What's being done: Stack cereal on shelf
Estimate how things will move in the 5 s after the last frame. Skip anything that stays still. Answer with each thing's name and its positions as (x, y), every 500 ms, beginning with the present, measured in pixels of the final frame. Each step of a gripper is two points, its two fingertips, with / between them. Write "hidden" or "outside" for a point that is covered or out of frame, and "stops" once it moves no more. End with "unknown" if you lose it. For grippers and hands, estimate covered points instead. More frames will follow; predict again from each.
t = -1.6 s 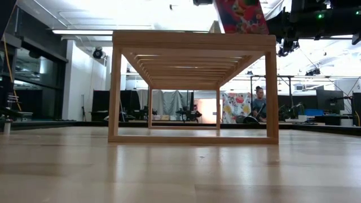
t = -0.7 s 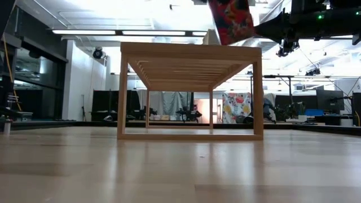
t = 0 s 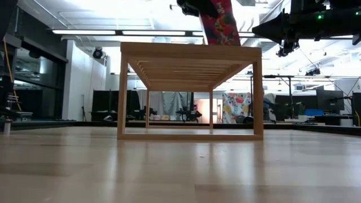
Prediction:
red Froot Loops box: (219, 22) (219, 26) (219, 29) (218, 32) (217, 32) (216, 33) (215, 33) (215, 33) (215, 33) (216, 30) (216, 29)
robot's left gripper: (213, 19)/(215, 16) (215, 22)/(217, 19) (216, 23)/(218, 19) (213, 24)/(216, 21) (208, 6)/(211, 1) (183, 6)/(185, 1) (191, 22)/(191, 22) (204, 36)/(204, 36) (201, 49)/(201, 49) (200, 51)/(200, 51) (200, 53)/(200, 53)
robot's right gripper: (254, 29)/(254, 29) (254, 29)/(254, 29) (254, 29)/(254, 29) (254, 29)/(254, 29) (253, 29)/(254, 29) (252, 33)/(252, 33) (240, 37)/(240, 37) (225, 46)/(225, 46) (225, 44)/(225, 44) (226, 42)/(226, 42) (233, 46)/(233, 46)

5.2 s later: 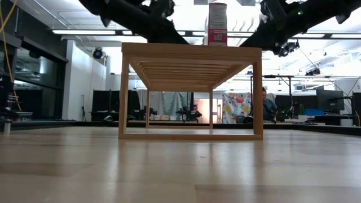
robot's left gripper: (189, 48)/(189, 48) (159, 17)/(159, 17) (155, 20)/(155, 20) (156, 17)/(156, 17) (155, 22)/(155, 22) (155, 21)/(155, 21) (153, 18)/(153, 18) (153, 12)/(153, 12) (152, 18)/(152, 18) (148, 27)/(148, 27) (148, 33)/(148, 33)
robot's right gripper: (240, 47)/(240, 47) (250, 16)/(250, 16) outside/(256, 6) outside/(341, 5) outside outside outside outside outside outside outside

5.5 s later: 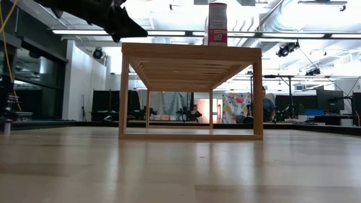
robot's left gripper: (147, 35)/(147, 35) (153, 12)/(153, 12) outside outside (154, 0)/(154, 0) (154, 1)/(154, 1) outside outside outside stops
robot's right gripper: outside outside outside outside outside outside outside outside outside (188, 7)/(194, 15) (189, 13)/(195, 21)

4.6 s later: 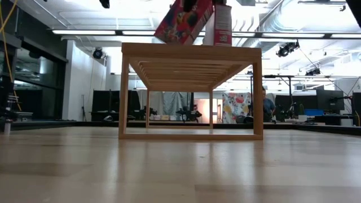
red Froot Loops box: (184, 21) (184, 22) (183, 23) (179, 27) (176, 29) (175, 29) stops
robot's left gripper: outside outside outside outside outside (135, 3)/(135, 3) (144, 15)/(144, 15) (162, 38)/(162, 38) (164, 41)/(164, 41) stops
robot's right gripper: (190, 10)/(195, 18) (189, 13)/(195, 21) (186, 12)/(194, 22) (180, 13)/(189, 22) (175, 6)/(183, 16) outside/(189, 4) (193, 20)/(194, 20) (186, 21)/(186, 21) (187, 16)/(187, 16) (191, 10)/(191, 10) (219, 3)/(219, 3)

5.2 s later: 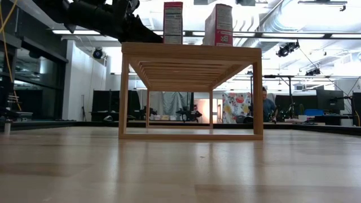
red Froot Loops box: (173, 27) (174, 27) (176, 27) (180, 28) (185, 30) (189, 30) (191, 30) stops
robot's left gripper: (164, 42)/(164, 42) (164, 40)/(164, 40) (164, 30)/(164, 30) (174, 41)/(174, 41) (176, 46)/(176, 46) (178, 41)/(178, 41) (179, 37)/(179, 37) (182, 44)/(182, 44) (168, 33)/(168, 33) (178, 47)/(178, 47) (183, 44)/(183, 44)
robot's right gripper: (235, 5)/(235, 5) (245, 30)/(245, 30) (236, 40)/(236, 40) (232, 43)/(232, 43) (230, 38)/(230, 38) (229, 36)/(229, 36) (226, 36)/(226, 36) (219, 43)/(219, 43) (221, 41)/(221, 41) (221, 41)/(221, 41) (222, 45)/(222, 45)

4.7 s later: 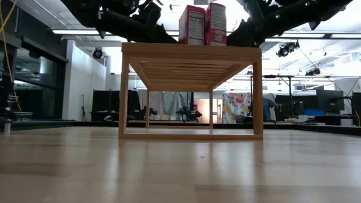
robot's left gripper: (182, 47)/(182, 47) (184, 43)/(184, 43) (186, 37)/(186, 37) (189, 37)/(189, 37) (168, 28)/(168, 28) (160, 12)/(160, 12) (159, 3)/(159, 3) outside outside outside outside
robot's right gripper: (221, 43)/(221, 43) (227, 48)/(227, 48) (236, 32)/(236, 32) (227, 31)/(227, 31) (241, 35)/(241, 35) (236, 29)/(236, 29) (233, 25)/(233, 25) (233, 23)/(233, 23) (249, 5)/(251, 17) (344, 12)/outside outside

